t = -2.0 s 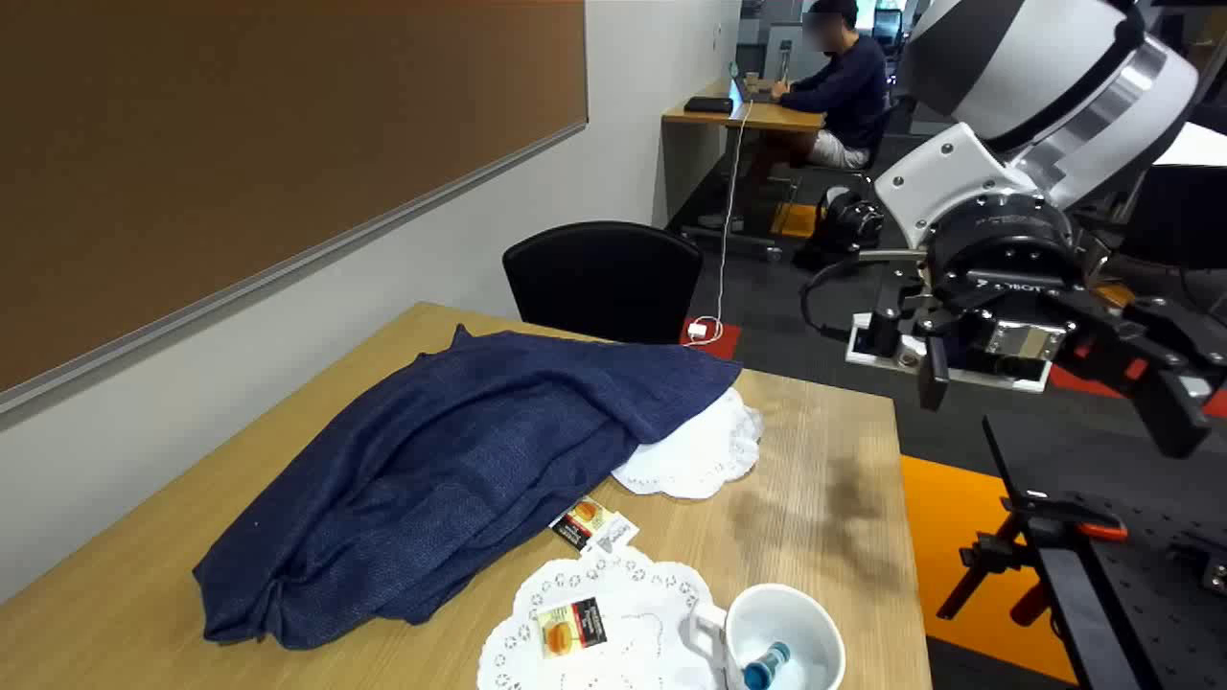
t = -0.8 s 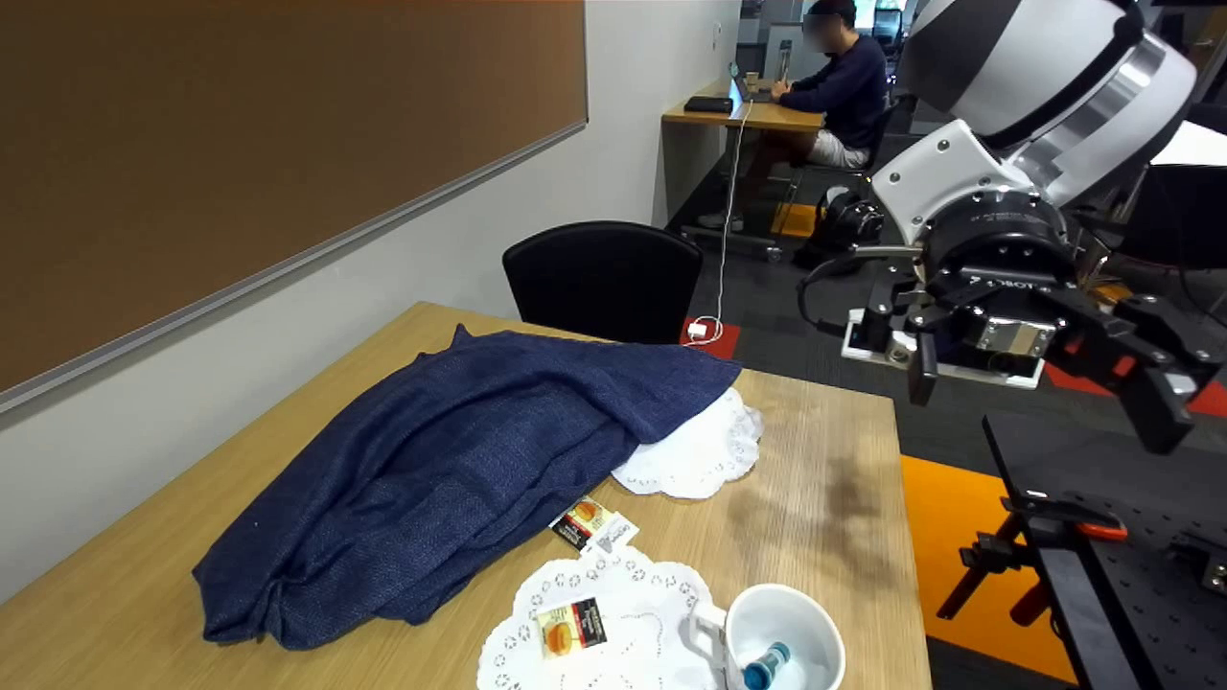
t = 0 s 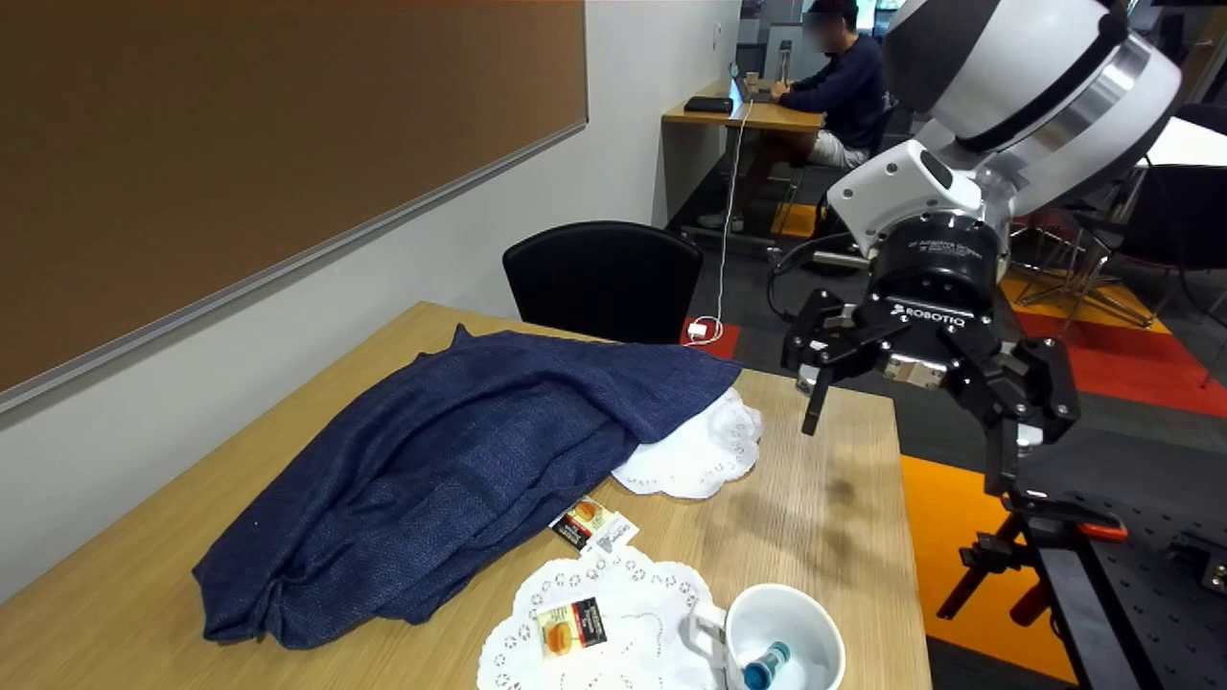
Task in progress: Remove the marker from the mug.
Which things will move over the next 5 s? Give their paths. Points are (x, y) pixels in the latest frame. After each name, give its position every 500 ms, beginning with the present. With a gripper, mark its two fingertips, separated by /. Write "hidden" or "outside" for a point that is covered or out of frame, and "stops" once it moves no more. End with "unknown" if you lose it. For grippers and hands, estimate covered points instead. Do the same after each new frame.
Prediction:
gripper: (815, 430)/(985, 487) (808, 470)/(966, 523) (789, 524)/(934, 581) (747, 549)/(868, 611) (736, 585)/(843, 644) (750, 620)/(811, 656) (746, 618)/(805, 654) (746, 626)/(804, 663) (734, 641)/(794, 679) (738, 681)/outside (729, 674)/outside

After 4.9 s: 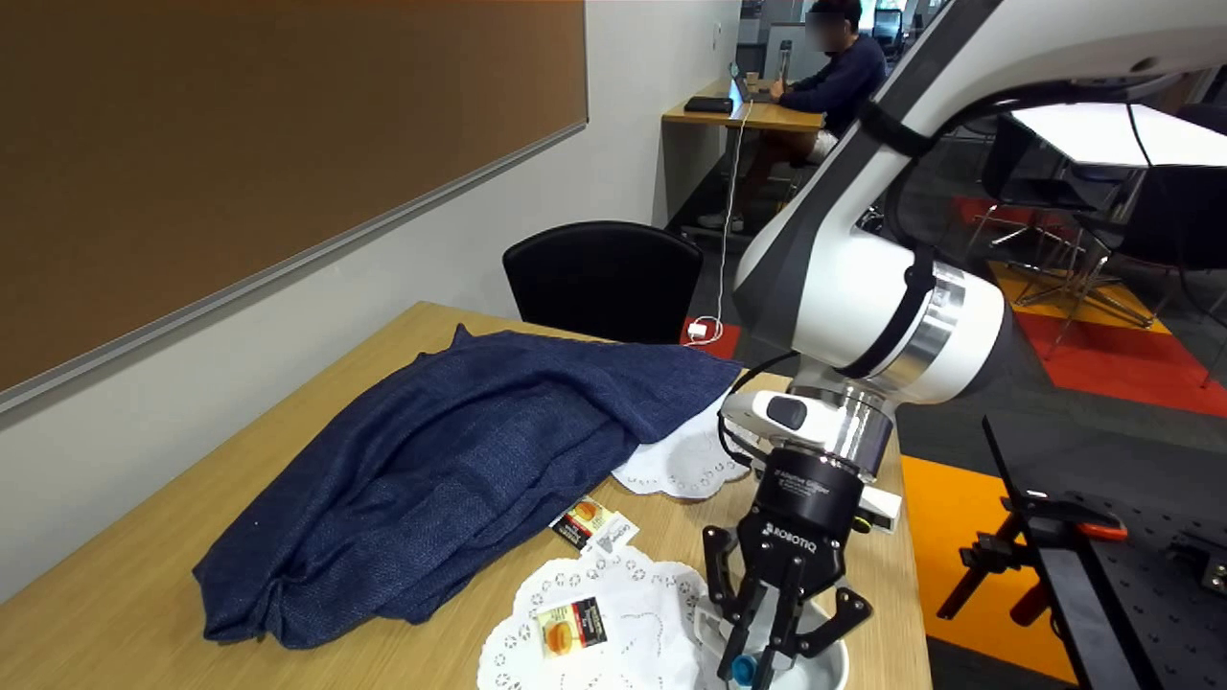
teal and white marker: (757, 661) (742, 618) (801, 565) (804, 482) (805, 436) (798, 443) (780, 448) (771, 456) (764, 469) (758, 482) (751, 495)
gripper: (732, 676)/outside (705, 627)/(732, 646) (772, 570)/(805, 593) (788, 460)/(815, 482) (771, 415)/(790, 434) (756, 422)/(773, 439) (733, 419)/(744, 434) (719, 439)/(729, 453) (712, 418)/(715, 429) (705, 431)/(703, 441) (700, 464)/(698, 474)

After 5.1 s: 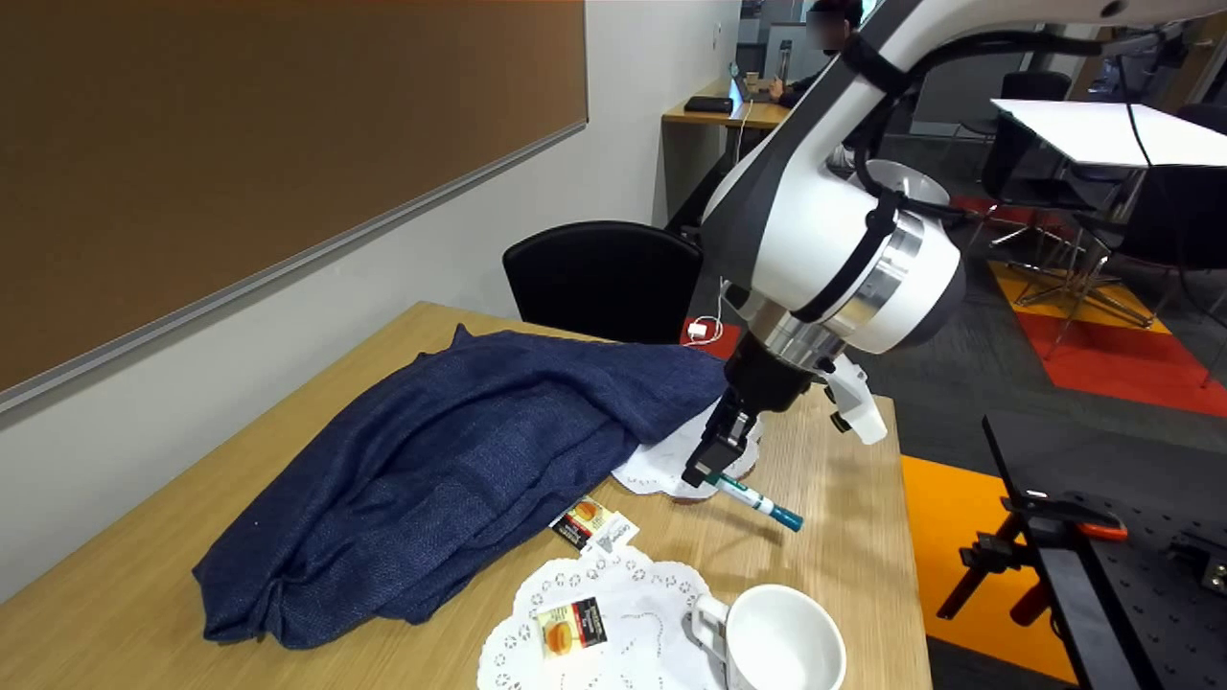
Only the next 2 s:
teal and white marker: (750, 498) (724, 552) (721, 569) (723, 555) (725, 537)
gripper: (697, 469)/(695, 480) (687, 472)/(679, 499) (693, 437)/(678, 482) (717, 389)/(704, 432) (747, 343)/(741, 383)

